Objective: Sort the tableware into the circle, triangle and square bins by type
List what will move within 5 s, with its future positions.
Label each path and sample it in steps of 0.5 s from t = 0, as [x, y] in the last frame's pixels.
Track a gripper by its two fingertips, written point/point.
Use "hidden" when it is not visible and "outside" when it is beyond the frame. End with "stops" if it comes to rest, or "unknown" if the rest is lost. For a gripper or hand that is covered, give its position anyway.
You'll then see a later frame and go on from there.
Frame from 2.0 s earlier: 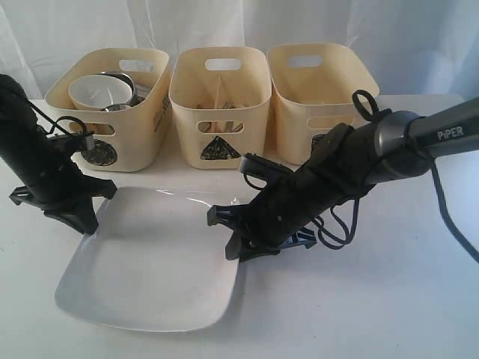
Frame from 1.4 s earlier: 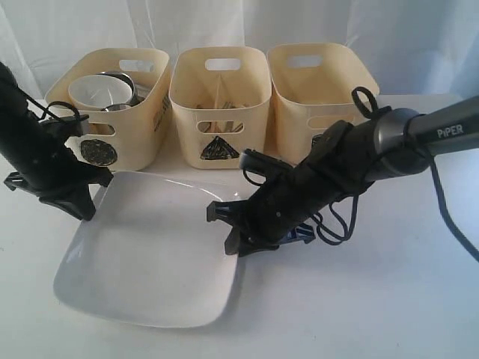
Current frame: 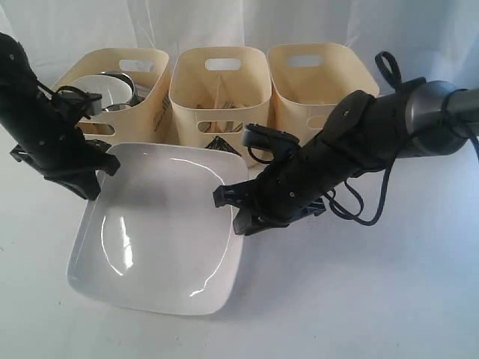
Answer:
white square plate: [160, 228] [166, 223] [172, 219] [171, 216] [164, 216] [161, 217] [163, 213] [167, 199] [166, 183] [164, 167] [215, 116]
robot's left gripper: [101, 199]/[107, 200] [106, 196]/[112, 197] [107, 191]/[113, 193] [90, 184]/[95, 188] [89, 185]/[94, 188] [89, 185]/[95, 188] [94, 182]/[99, 185] [123, 185]/[125, 186] [160, 188]/[162, 188] [119, 144]/[122, 144] [1, 109]/[4, 110]
robot's right gripper: [192, 259]/[198, 259] [197, 260]/[203, 259] [199, 247]/[204, 246] [188, 249]/[191, 248] [187, 248]/[191, 247] [188, 247]/[192, 246] [189, 242]/[192, 242] [185, 217]/[188, 217] [183, 220]/[186, 220] [185, 192]/[188, 192] [237, 110]/[240, 110]

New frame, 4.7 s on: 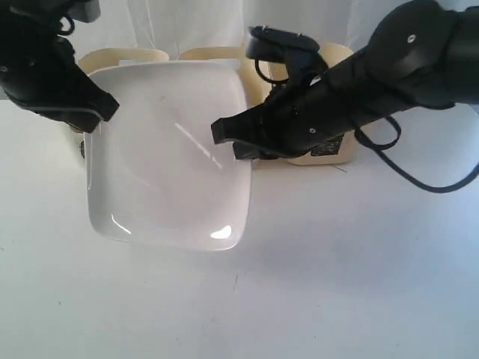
white square plate: [169, 156] [239, 96] [308, 36] [344, 17] [341, 37] [331, 71] [332, 82] stops
robot's left gripper: [86, 123]/[89, 124] outside outside outside outside outside outside outside outside outside outside
robot's right gripper: [196, 173]/[200, 172] [257, 87]/[260, 87] [330, 26]/[333, 26] [368, 7]/[371, 8] [346, 28]/[349, 28] [332, 59]/[340, 60] [333, 19]/[354, 22] outside [396, 95]/[396, 95] [478, 164]/[478, 164] [474, 209]/[474, 209]

